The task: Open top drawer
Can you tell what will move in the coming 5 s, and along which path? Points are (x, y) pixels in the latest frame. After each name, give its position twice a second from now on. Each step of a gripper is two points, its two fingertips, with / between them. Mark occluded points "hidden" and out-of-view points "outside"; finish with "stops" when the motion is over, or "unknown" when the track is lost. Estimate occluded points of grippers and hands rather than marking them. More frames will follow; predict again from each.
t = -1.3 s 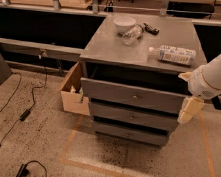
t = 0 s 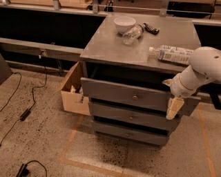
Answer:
gray wooden top drawer: (139, 86) (139, 87) (139, 87) (139, 89) (138, 92) (138, 95) stops
robot gripper: (163, 82)/(169, 118) (162, 85)/(167, 114) (162, 88)/(164, 110) (162, 92)/(163, 108) (163, 99)/(164, 109) (164, 104)/(165, 109) (164, 107)/(165, 110) (163, 106)/(165, 109) (165, 101)/(166, 104) (168, 94)/(169, 98) (166, 93)/(167, 96)

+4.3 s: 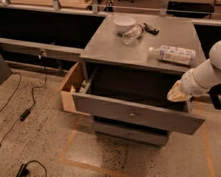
gray wooden top drawer: (138, 97) (138, 97) (138, 97) (138, 97) (138, 97) (138, 98) (137, 99) (137, 105) (136, 110) (135, 115) (135, 115)
robot gripper: (167, 96)/(169, 100) (167, 93)/(168, 96) (163, 93)/(164, 96) (161, 96)/(162, 99) (159, 100)/(160, 103) (158, 105)/(160, 108) (157, 109)/(159, 112) (160, 120)/(162, 123) (162, 131)/(165, 134) (164, 139)/(167, 141) (167, 130)/(170, 133)

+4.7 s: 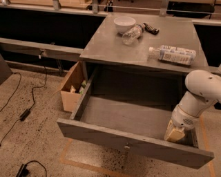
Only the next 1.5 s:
robot gripper: (164, 139)/(167, 142) (169, 125)/(171, 128) (181, 109)/(183, 113) (192, 98)/(194, 101)

